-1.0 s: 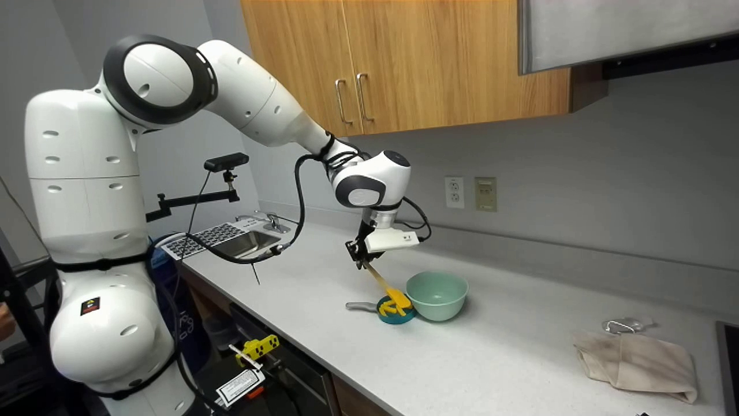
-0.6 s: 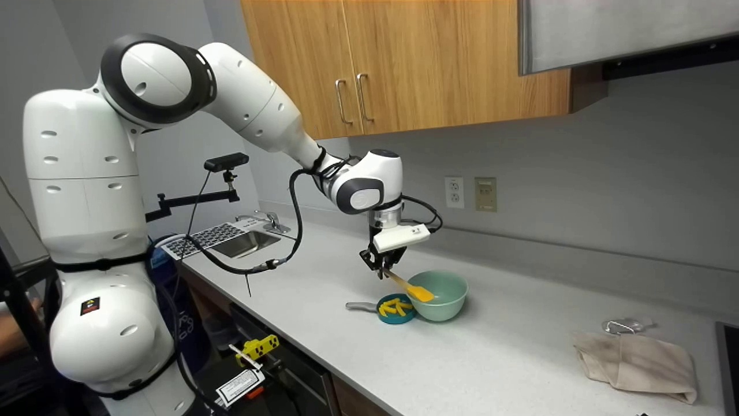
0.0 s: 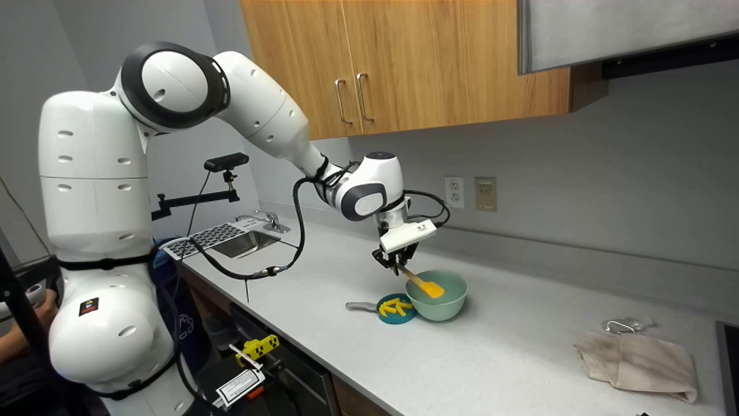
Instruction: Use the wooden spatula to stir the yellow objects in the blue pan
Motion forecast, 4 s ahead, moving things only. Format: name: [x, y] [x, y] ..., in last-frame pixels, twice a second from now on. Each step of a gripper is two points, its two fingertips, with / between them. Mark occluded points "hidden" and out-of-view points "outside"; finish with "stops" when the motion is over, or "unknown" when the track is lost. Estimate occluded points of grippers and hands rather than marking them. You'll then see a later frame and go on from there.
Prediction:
gripper: [402, 273]/[397, 274] [402, 265]/[398, 267] [403, 265]/[399, 267] [407, 271]/[400, 273] [415, 264]/[394, 271] [412, 257]/[386, 265] [389, 257]/[361, 264] [360, 259]/[333, 266] [358, 250]/[337, 260]

